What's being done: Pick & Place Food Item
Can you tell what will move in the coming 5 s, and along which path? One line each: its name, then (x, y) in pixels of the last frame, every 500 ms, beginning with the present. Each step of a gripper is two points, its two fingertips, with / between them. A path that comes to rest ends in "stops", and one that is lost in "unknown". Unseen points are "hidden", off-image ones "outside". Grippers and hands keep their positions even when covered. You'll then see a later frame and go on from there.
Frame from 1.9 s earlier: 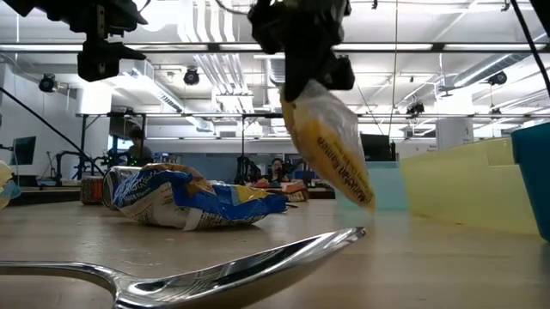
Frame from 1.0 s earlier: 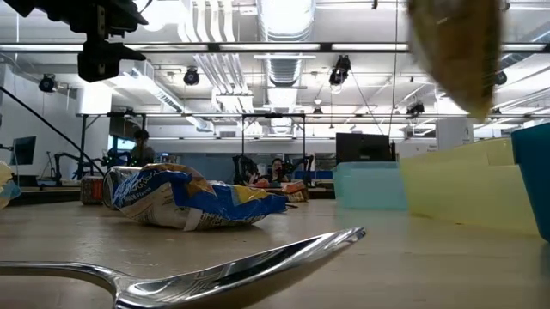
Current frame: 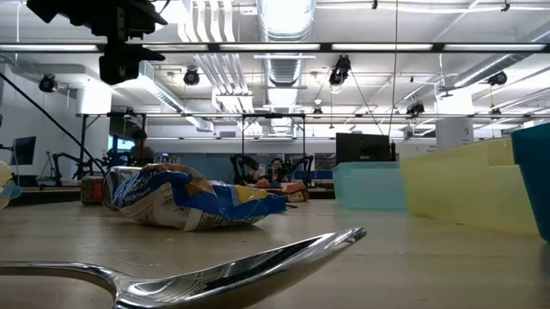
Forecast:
robot's left gripper: (163, 59)/(165, 25) (164, 60)/(166, 26) (164, 60)/(166, 26) (164, 61)/(166, 27) (161, 59)/(163, 25) (151, 39)/outside (142, 45)/outside (142, 113)/(132, 83) (168, 104)/(154, 91) (129, 135)/(93, 128) (97, 167)/(98, 138)
robot's right gripper: outside outside outside outside outside outside (515, 60)/(513, 83) (436, 33)/(446, 57) (424, 33)/(436, 55) (423, 40)/(435, 60) (421, 37)/(434, 59)

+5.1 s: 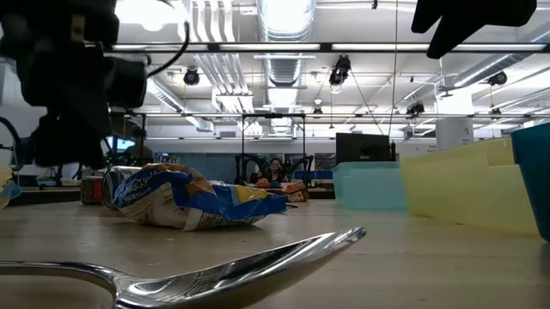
blue chip bag: (194, 198) (194, 198) (194, 198) (196, 198) (204, 189) (222, 146) (242, 101) (257, 90) (268, 80) (277, 74) (278, 73)
robot's left gripper: (99, 170)/(105, 139) (117, 185)/(127, 161) (118, 194)/(127, 168) (120, 201)/(125, 182) (117, 189)/(117, 188) (184, 63)/(184, 63) (223, 29)/(223, 29) (239, 27)/(239, 27) (248, 6)/(248, 6) (261, 5)/(261, 5) (262, 3)/(262, 3)
robot's right gripper: (419, 34)/(432, 57) (416, 30)/(428, 54) (414, 30)/(426, 54) (411, 26)/(424, 51) (411, 26)/(424, 51) outside/(394, 24) outside outside/(286, 14) outside/(268, 22) (251, 4)/(265, 28) (254, 11)/(266, 33)

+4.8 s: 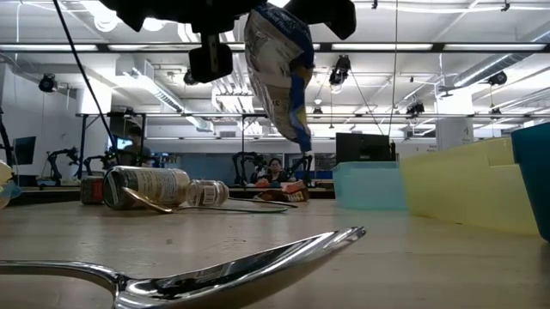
blue chip bag: (280, 73) (276, 74) (275, 73) (336, 59) (437, 38) (517, 21) hidden hidden hidden hidden hidden
robot's left gripper: (263, 3)/(263, 3) (263, 1)/(263, 1) (260, 5)/outside (252, 10)/outside (233, 31)/outside (225, 25)/outside (222, 23)/outside (220, 26)/outside (216, 30)/outside (216, 31)/outside (204, 45)/(203, 5)
robot's right gripper: (252, 7)/(266, 30) (259, 22)/(262, 28) (260, 24)/(260, 25) (281, 24)/(281, 26) outside outside outside outside outside outside outside

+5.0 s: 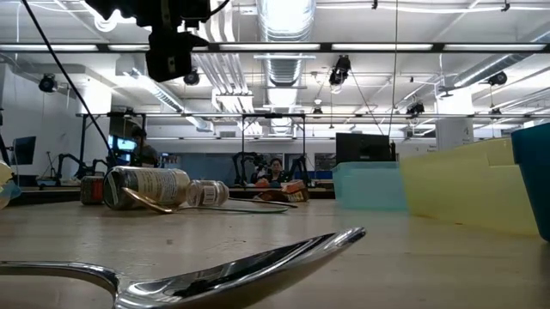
robot's left gripper: (204, 45)/(203, 5) (201, 64)/(201, 29) (187, 117)/(191, 92) (185, 121)/(189, 98) (205, 110)/(205, 90) (213, 152)/(206, 148) (211, 185)/(203, 184) (200, 200)/(191, 202) (193, 213)/(184, 212) (188, 217)/(185, 218) (187, 215)/(187, 215)
robot's right gripper: outside outside outside outside outside outside/(379, 20) outside/(391, 4) outside/(404, 31) outside/(402, 21) stops

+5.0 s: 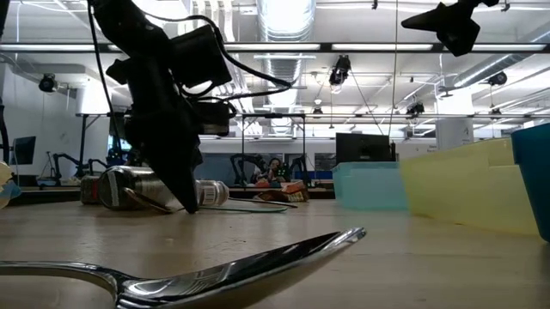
gold spoon with green handle: (198, 206) (223, 166) (260, 112) (276, 70) (282, 46) (283, 44) (283, 41) (291, 49) (299, 58) (361, 70) (445, 93)
robot's left gripper: (187, 215)/(187, 215) (229, 167)/(229, 166) (261, 113)/(261, 112) (275, 64)/(275, 63) (279, 46)/(279, 45) (281, 42)/(281, 41) (280, 40)/(280, 39) (285, 50)/(286, 39) (301, 28)/(300, 9) outside outside
robot's right gripper: outside/(402, 24) outside/(396, 25) (392, 31)/(382, 45) (385, 26)/(363, 34) (389, 49)/(358, 50) (370, 56)/(353, 56) (362, 56)/(357, 55) (364, 55)/(363, 55) (379, 62)/(378, 62) (433, 63)/(433, 63) (536, 81)/(536, 81)

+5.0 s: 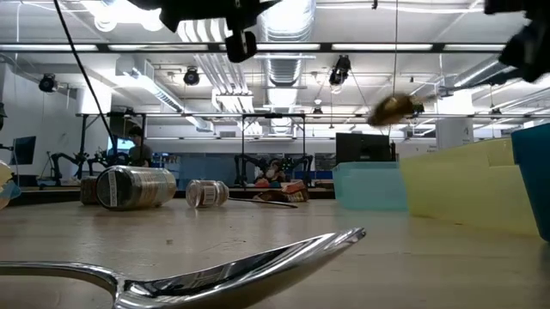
yellow plastic bin: (481, 186) (480, 186) (478, 186) (477, 185) (479, 169) (480, 162) (474, 186) stops
robot's left gripper: outside outside outside outside outside (271, 14)/outside (271, 25)/(273, 11) (279, 89)/(285, 79) (272, 142)/(279, 135) (255, 164)/(264, 158) (254, 179)/(263, 174)
robot's right gripper: (536, 81)/(536, 81) outside outside outside outside outside outside (546, 82)/(539, 97) (509, 33)/(505, 51) (473, 11)/(472, 26) outside/(457, 15)

